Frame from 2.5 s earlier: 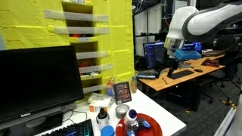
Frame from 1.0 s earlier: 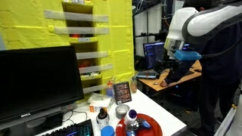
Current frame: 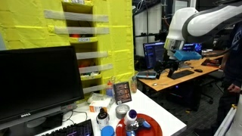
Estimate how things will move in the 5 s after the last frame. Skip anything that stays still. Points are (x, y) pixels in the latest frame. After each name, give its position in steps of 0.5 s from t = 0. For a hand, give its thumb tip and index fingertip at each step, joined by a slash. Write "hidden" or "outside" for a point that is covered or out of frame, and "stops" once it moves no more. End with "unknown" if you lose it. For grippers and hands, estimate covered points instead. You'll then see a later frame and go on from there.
metal spoon: (159, 85) (159, 85) (159, 85) (158, 85) (152, 89) (150, 91) stops
hand on the left: (221, 68)/(222, 70) (218, 68)/(218, 70) (218, 66)/(219, 68) (221, 71)/(222, 73) outside outside outside (213, 76)/(211, 77) (225, 82)/(223, 82) outside outside

